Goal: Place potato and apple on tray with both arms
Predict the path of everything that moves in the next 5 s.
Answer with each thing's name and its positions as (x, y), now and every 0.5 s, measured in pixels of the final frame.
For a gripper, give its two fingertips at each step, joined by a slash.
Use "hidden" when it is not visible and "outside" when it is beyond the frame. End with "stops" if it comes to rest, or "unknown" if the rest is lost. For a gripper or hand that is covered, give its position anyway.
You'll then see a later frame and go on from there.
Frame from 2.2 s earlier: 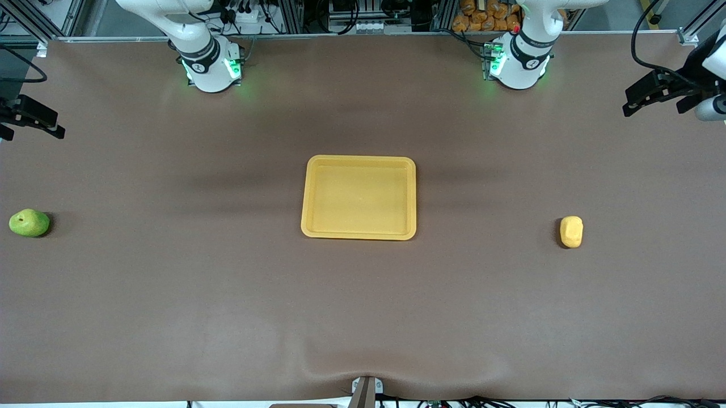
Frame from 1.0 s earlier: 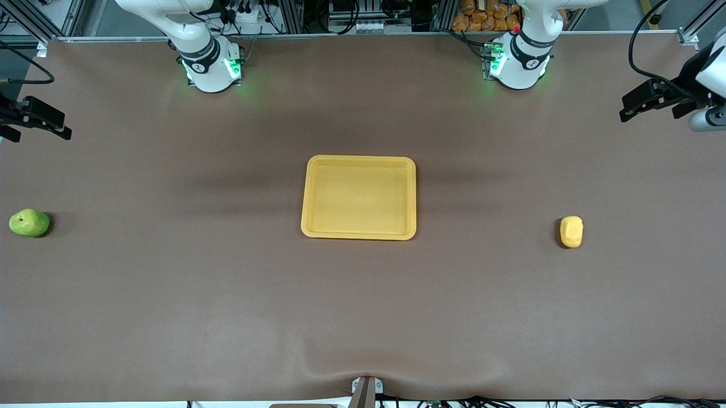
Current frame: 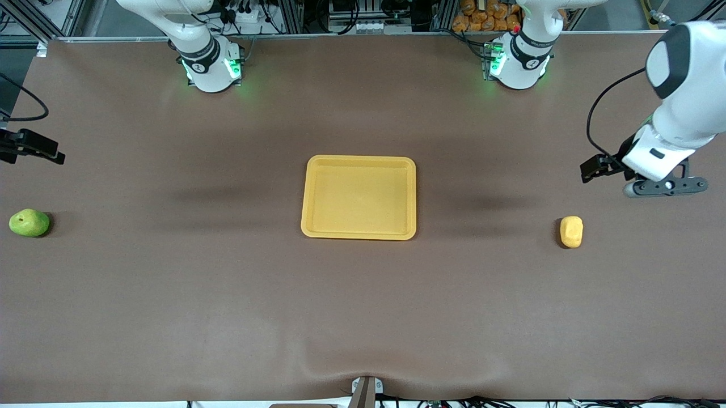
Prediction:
yellow potato: (572, 231) (572, 231) (572, 231) (572, 231) (572, 231) (572, 231) (572, 232) (569, 232) (553, 232) (537, 231) (502, 222)
robot's left gripper: (588, 183)/(628, 180) (574, 203)/(612, 201) (569, 214)/(606, 216) (569, 222)/(603, 227) (567, 229)/(598, 233) (569, 234)/(597, 237) (566, 234)/(590, 237) (566, 236)/(583, 239) (555, 240)/(572, 243) (534, 235)/(551, 238) (494, 230)/(511, 233)
robot's right gripper: (17, 159)/(62, 160) (10, 176)/(53, 179) (6, 182)/(47, 187) (1, 187)/(38, 195) (4, 189)/(39, 199) (6, 189)/(38, 200) outside/(26, 205) outside/(20, 211) outside/(16, 220) outside/(20, 216) outside/(30, 217)

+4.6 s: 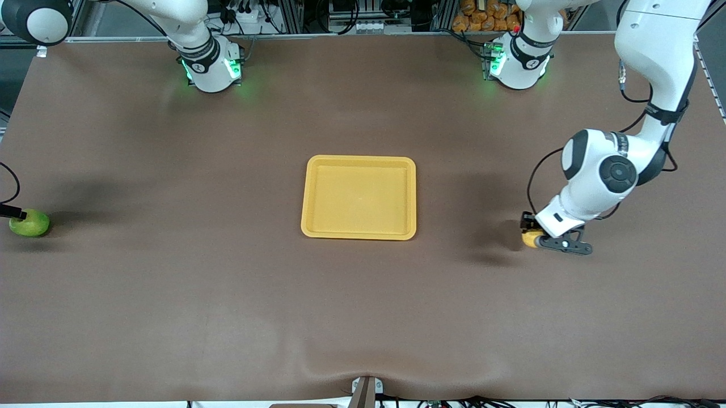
yellow potato: (533, 231) (491, 219) (449, 207) hidden hidden hidden (400, 199) (400, 199) hidden (400, 199) (400, 199)
green apple: (29, 222) (30, 222) (31, 222) (29, 225) (27, 223) (30, 221) (41, 222) (43, 220) (47, 219) (58, 219) (76, 214)
robot's left gripper: (526, 234)/(542, 237) (486, 228)/(502, 232) (446, 212)/(463, 216) (412, 203)/(429, 205) (391, 199)/(407, 200) (391, 201)/(406, 201) (393, 203)/(409, 203) (388, 209)/(418, 209) (415, 217)/(450, 214) (488, 207)/(528, 204) (547, 196)/(590, 187)
robot's right gripper: outside/(21, 216) (5, 216)/(35, 218) (13, 218)/(43, 218) (16, 221)/(41, 220) (11, 220)/(36, 219) (20, 215)/(43, 213) (29, 217)/(52, 214) (33, 216)/(56, 213) (37, 213)/(58, 211) (47, 213)/(71, 213) (65, 206)/(91, 207)

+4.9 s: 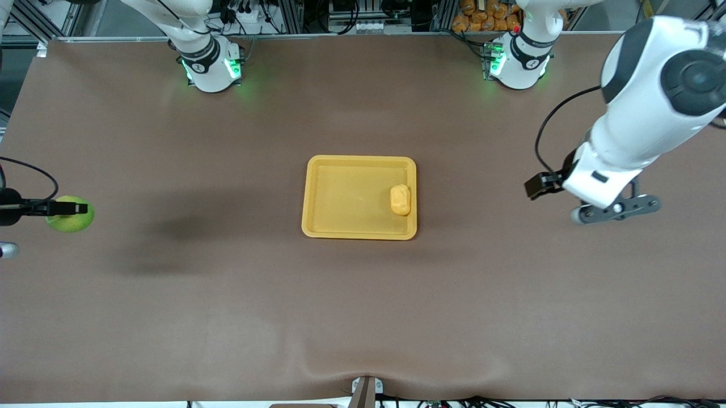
green apple: (69, 214) (106, 213) (142, 211) (177, 206) (222, 199) (258, 197) (290, 197) (313, 197) (321, 197) (325, 197) (328, 196)
robot's left gripper: (537, 199)/(581, 191) (591, 180)/(639, 171) (617, 158)/(668, 153) (641, 134)/(694, 127) (642, 119)/(696, 113) (632, 120)/(684, 115) (624, 122)/(675, 118) (622, 123)/(673, 119) (622, 124)/(674, 120) (620, 126)/(671, 122) (616, 126)/(667, 122)
robot's right gripper: (60, 207)/(86, 208) (93, 203)/(121, 205) (131, 204)/(160, 205) (165, 199)/(194, 200) (210, 192)/(239, 193) (254, 189)/(282, 191) (276, 187)/(303, 189) (302, 189)/(328, 192) (310, 189)/(335, 193) (318, 189)/(342, 192) (315, 189)/(343, 193)

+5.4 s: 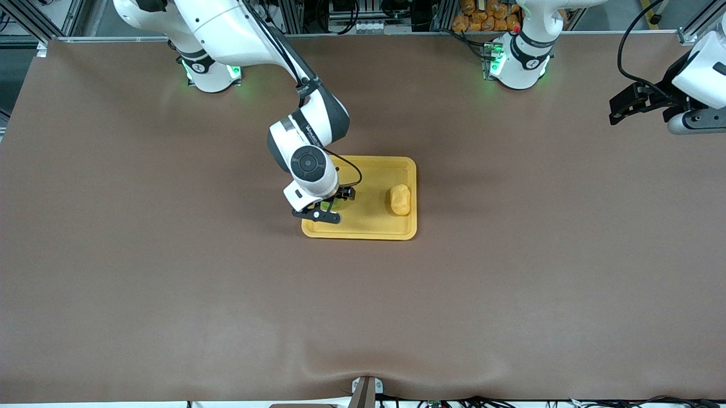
robot's right gripper: (315, 192)/(344, 197) (294, 192)/(326, 199) (258, 198)/(292, 208) (203, 204)/(236, 220) (157, 202)/(191, 216) (106, 182)/(144, 195) (51, 166)/(94, 173) (29, 143)/(72, 147) (33, 134)/(80, 137) (25, 141)/(72, 141) (28, 141)/(75, 141)

